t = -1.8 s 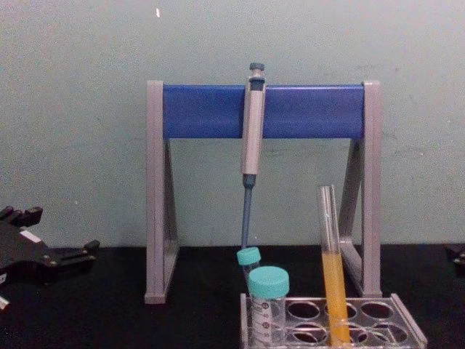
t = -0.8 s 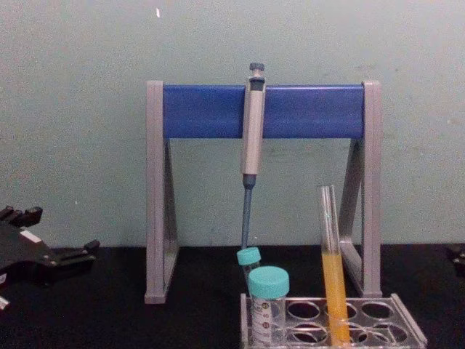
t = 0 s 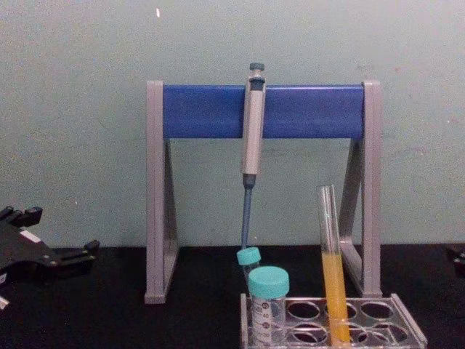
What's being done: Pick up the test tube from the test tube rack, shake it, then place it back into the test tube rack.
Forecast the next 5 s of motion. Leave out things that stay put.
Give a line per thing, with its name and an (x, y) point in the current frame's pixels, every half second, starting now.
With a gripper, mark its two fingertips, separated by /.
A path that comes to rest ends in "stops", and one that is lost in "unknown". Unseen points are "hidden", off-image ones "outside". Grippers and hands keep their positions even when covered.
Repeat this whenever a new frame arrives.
robot's right gripper: (454, 251)/outside (454, 251)/outside (454, 251)/outside (455, 251)/outside (447, 254)/outside (396, 266)/(442, 239) (341, 268)/(383, 240) (307, 256)/(350, 233) (295, 260)/(339, 238) (294, 262)/(339, 240) (301, 258)/(331, 243)

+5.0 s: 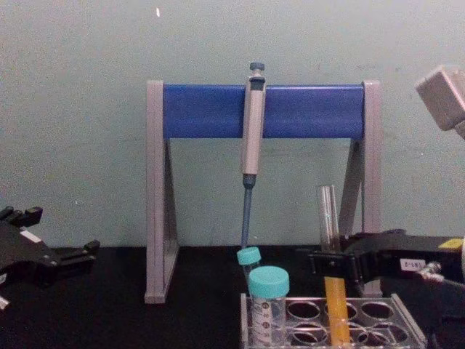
glass test tube with orange liquid: (334, 275) (336, 274) (338, 273) (342, 273) (349, 231) (348, 187) (362, 171) (392, 193) (339, 185) (355, 170) (348, 182)
robot's right gripper: (301, 258)/(331, 243) (313, 252)/(324, 247) (313, 252)/(324, 246) (317, 251)/(328, 245) (325, 219)/(337, 214) (327, 157)/(340, 152) (328, 148)/(340, 144) (367, 170)/(379, 165) (314, 163)/(326, 159) (333, 148)/(346, 145) (373, 168)/(386, 163)

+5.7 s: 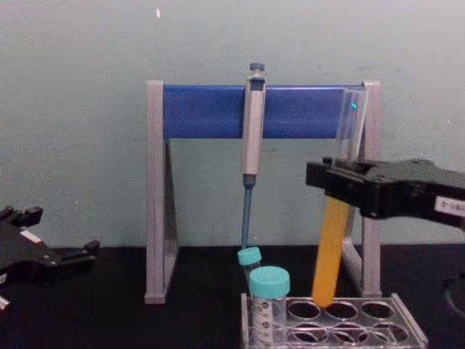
glass test tube with orange liquid: (339, 198) (344, 176) (360, 177) (405, 203) (366, 186) (346, 176) (356, 175) (357, 176) (356, 178) (356, 192) (354, 210)
robot's right gripper: (313, 173)/(326, 169) (322, 154)/(335, 150) (337, 154)/(351, 150) (379, 180)/(391, 174) (322, 177)/(334, 172) (331, 150)/(343, 147) (336, 153)/(349, 150) (336, 154)/(349, 151) (334, 153)/(347, 150) (333, 172)/(346, 167) (329, 187)/(342, 182)

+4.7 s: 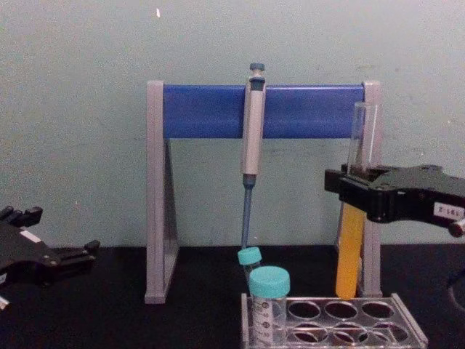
glass test tube with orange liquid: (355, 201) (353, 215) (351, 229) (349, 250) (347, 267) (346, 277) (347, 276) (346, 275) stops
robot's right gripper: (332, 179)/(344, 174) (330, 191)/(342, 186) (327, 205)/(340, 200) (326, 226)/(339, 221) (324, 245)/(337, 240) (324, 258)/(336, 253) (321, 258)/(338, 250) (307, 263)/(348, 244) (303, 266)/(354, 243) (366, 261)/(417, 240) (436, 275)/outside

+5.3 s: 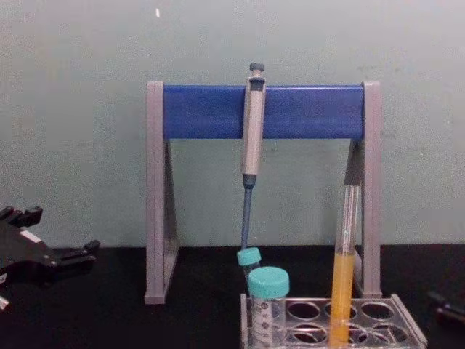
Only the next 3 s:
robot's right gripper: (435, 302)/outside (425, 324)/outside stops

